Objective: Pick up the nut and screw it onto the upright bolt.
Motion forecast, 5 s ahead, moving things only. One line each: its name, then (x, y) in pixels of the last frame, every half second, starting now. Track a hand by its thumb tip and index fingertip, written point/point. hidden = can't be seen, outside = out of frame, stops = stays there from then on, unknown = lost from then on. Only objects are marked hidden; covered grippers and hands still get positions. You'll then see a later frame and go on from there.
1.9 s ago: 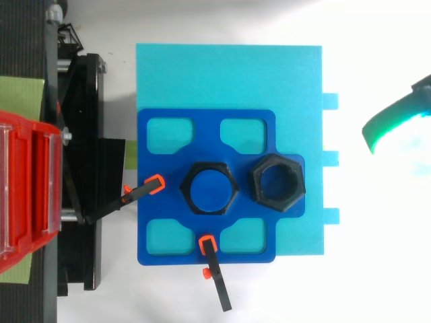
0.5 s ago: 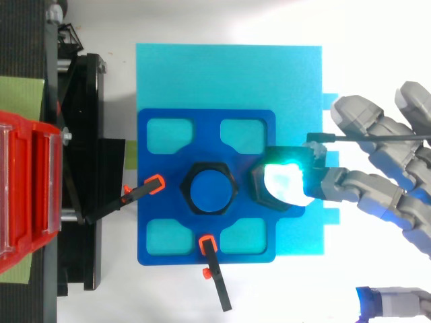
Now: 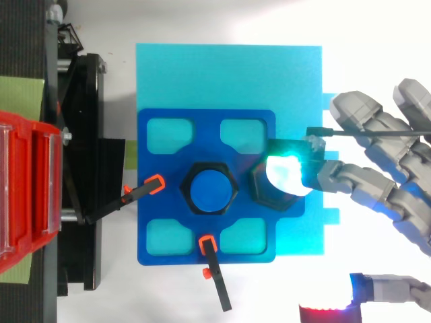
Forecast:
grey five-fingered robot hand: (314, 289)/(280, 176) (308, 269)/(281, 164) (306, 258)/(279, 155) (306, 245)/(281, 146) (304, 231)/(275, 133) (302, 221)/(271, 123) (304, 217)/(271, 121) (307, 216)/(273, 121) (308, 216)/(275, 121) (307, 216)/(275, 122) (301, 218)/(271, 125)

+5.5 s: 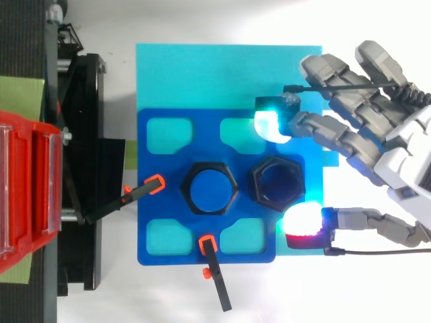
black hex nut: (277, 183) (277, 183) (277, 183) (277, 185) (277, 187) (278, 189) (281, 194) (281, 192) (279, 188) stops
grey five-fingered robot hand: (295, 219)/(266, 128) (292, 225)/(263, 134) (292, 225)/(265, 135) (291, 228)/(263, 140) (289, 231)/(260, 145) (288, 234)/(258, 151) (288, 238)/(259, 158) (287, 236)/(257, 154) (286, 231)/(254, 147) stops

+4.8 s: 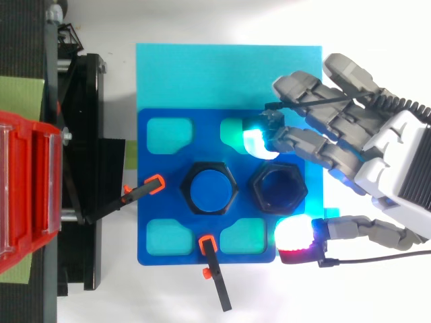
black hex nut: (279, 188) (279, 188) (275, 191) (275, 190) (275, 190) (275, 190) (274, 190) (274, 191) (276, 193) (281, 196) (295, 189)
grey five-fingered robot hand: (286, 231)/(255, 145) (287, 229)/(255, 142) (291, 229)/(259, 140) (294, 230)/(261, 140) (293, 229)/(261, 140) (292, 230)/(262, 142) (290, 233)/(264, 147) (289, 231)/(268, 151) (289, 231)/(273, 156) (291, 236)/(281, 159) (307, 232)/(295, 150)

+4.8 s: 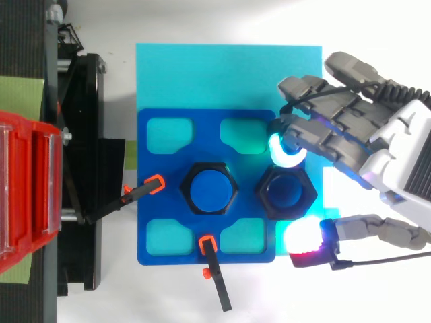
black hex nut: (286, 192) (302, 189) (268, 209) (221, 216) (209, 194) (210, 192) (211, 192) (213, 192) (214, 191) (212, 192) (210, 195)
grey five-fingered robot hand: (296, 233)/(286, 156) (319, 238)/(301, 143) (299, 271)/(267, 149) (251, 273)/(217, 160) (235, 244)/(204, 143) (233, 240)/(204, 144) (234, 240)/(205, 145) (235, 238)/(206, 145) (236, 236)/(207, 144) (233, 237)/(205, 146) (230, 240)/(203, 150)

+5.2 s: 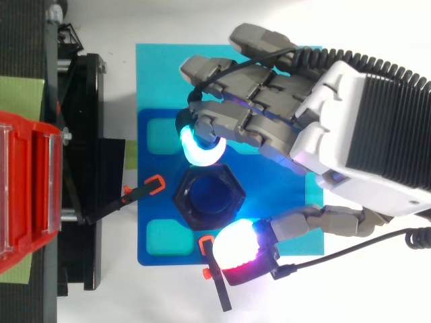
grey five-fingered robot hand: (229, 242)/(202, 152) (230, 236)/(204, 145) (230, 238)/(204, 147) (231, 238)/(206, 148) (232, 236)/(208, 147) (231, 236)/(204, 148) (230, 234)/(195, 144) (229, 236)/(178, 134) (225, 255)/(167, 147) (223, 279)/(163, 168) (222, 283)/(173, 177)

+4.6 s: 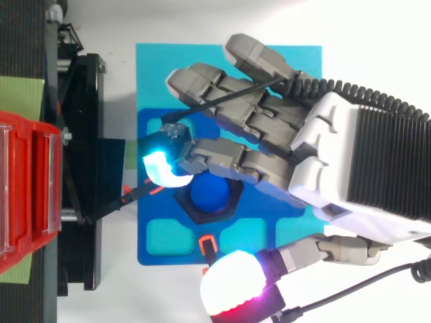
grey five-fingered robot hand: (223, 283)/(162, 172) (222, 283)/(175, 178) (223, 262)/(184, 168) (224, 241)/(193, 158) (226, 221)/(201, 148) (225, 220)/(184, 135) (224, 219)/(167, 122) (224, 255)/(156, 158) (225, 282)/(160, 186) (227, 264)/(173, 180) (230, 228)/(197, 156)

